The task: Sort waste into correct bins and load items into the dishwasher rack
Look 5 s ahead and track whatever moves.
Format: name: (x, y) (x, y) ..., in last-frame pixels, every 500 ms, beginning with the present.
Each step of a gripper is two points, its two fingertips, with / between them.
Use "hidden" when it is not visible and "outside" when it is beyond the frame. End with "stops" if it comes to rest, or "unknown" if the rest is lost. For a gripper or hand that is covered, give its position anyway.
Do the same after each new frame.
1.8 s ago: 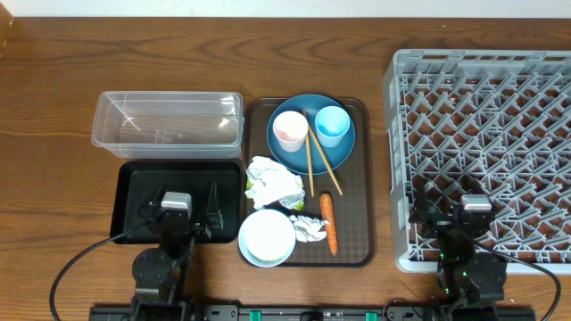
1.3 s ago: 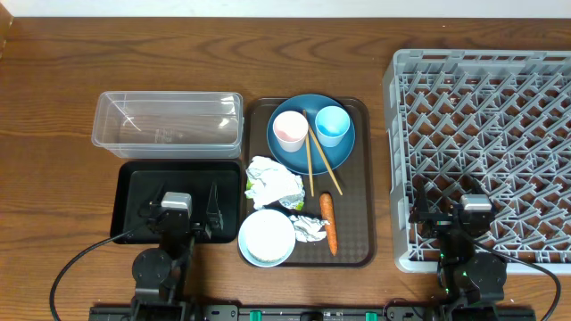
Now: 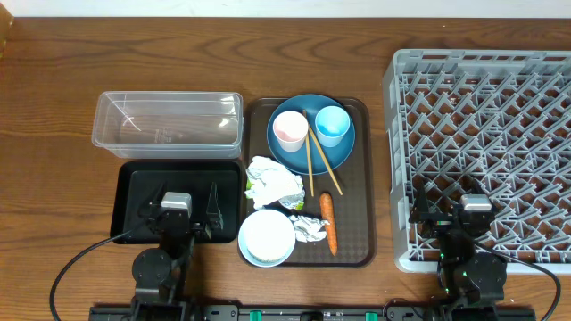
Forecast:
robot's left gripper: (172, 182)/(219, 189) (172, 182)/(219, 189) (172, 182)/(219, 189) (172, 182)/(219, 189) (179, 182)/(225, 191) (202, 187)/(243, 203) (190, 176)/(235, 187) (214, 171)/(251, 163) (237, 189)/(267, 185) (251, 178)/(275, 178) (259, 182)/(271, 181)

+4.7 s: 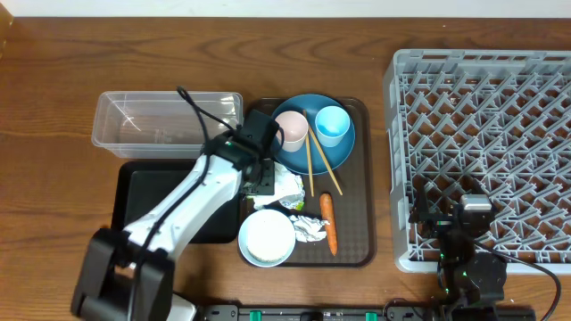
large crumpled white napkin: (273, 182) (273, 182) (271, 184) (257, 168) hidden hidden (186, 132) stops
robot's left gripper: (253, 181)/(275, 181) (261, 182)/(270, 181) (263, 187)/(264, 187) (253, 157)/(254, 157) (221, 118)/(222, 118) (174, 111)/(175, 111) (157, 116)/(186, 107) (181, 133)/(228, 126) (242, 179)/(285, 182) (265, 187)/(306, 189) (262, 186)/(301, 189)

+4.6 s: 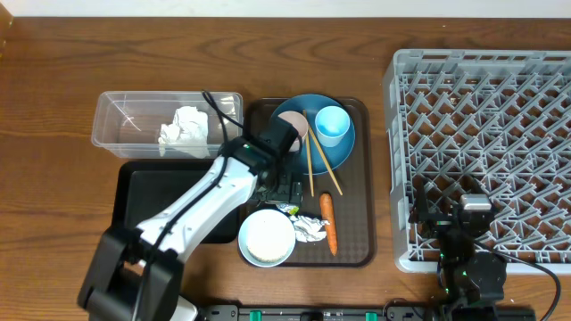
yellow-green foil wrapper: (275, 190) (275, 190) (275, 190) (275, 191) (275, 191) (276, 191) (276, 192) (277, 193) (272, 189) (254, 168) (226, 134)
robot's left gripper: (263, 190)/(303, 192) (263, 187)/(301, 189) (271, 187)/(294, 189) (282, 188)/(283, 188) (283, 173)/(284, 173) (272, 179)/(289, 180) (273, 198)/(295, 198) (277, 202)/(295, 202) (284, 201)/(285, 201) (260, 166)/(261, 166) (207, 123)/(208, 122)

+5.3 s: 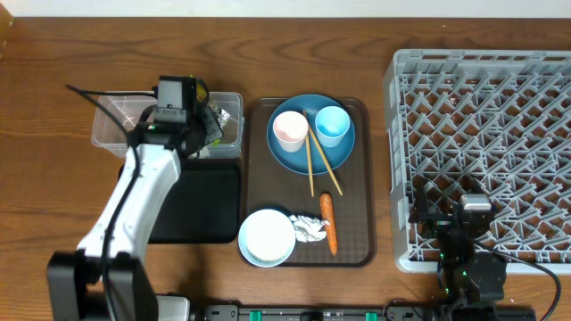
yellow-green foil wrapper: (207, 111) (208, 127) stops
robot's left gripper: (208, 125)/(209, 124) (185, 130)/(213, 114) (199, 182)/(236, 163) (257, 207)/(287, 209) (309, 220)/(333, 235) (313, 221)/(335, 239) (313, 218)/(335, 237) (311, 222)/(327, 235) (319, 225)/(320, 226) (317, 214)/(318, 215) (238, 136)/(240, 137)

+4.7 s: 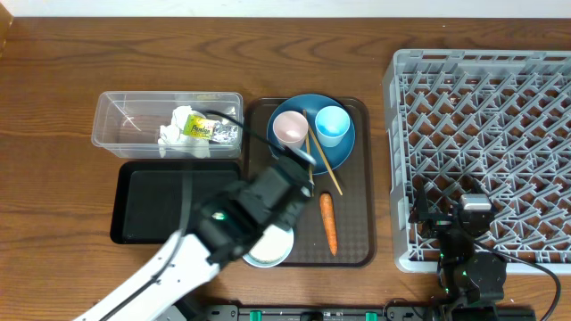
small crumpled white tissue: hidden (198, 150) (219, 186) (215, 193) (212, 196) (211, 197) (207, 202) hidden (206, 114) (209, 117) (213, 120)
robot's left gripper: (294, 184)/(295, 185) (193, 115)/(198, 114) (182, 116)/(186, 115) (176, 174)/(196, 166) (189, 189)/(211, 179) (200, 200)/(214, 194) (205, 200)/(205, 199) (192, 143)/(193, 142) (191, 122)/(208, 114) (195, 137)/(220, 129) (208, 214)/(232, 205)

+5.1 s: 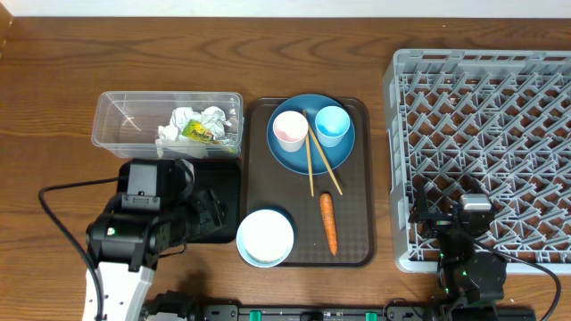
light blue bowl of rice: (265, 237) (265, 237) (265, 237) (265, 237) (265, 237) (265, 237) (264, 237) (264, 237) (263, 236) (257, 231) (229, 211)
robot's left gripper: (209, 214)/(233, 205) (215, 219)/(239, 210) (230, 217)/(255, 213) (254, 227)/(280, 225) (288, 233)/(313, 235) (294, 238)/(310, 239) (297, 239)/(309, 239) (302, 243)/(310, 243) (303, 241)/(304, 241) (304, 233)/(305, 233) (272, 202)/(273, 202)

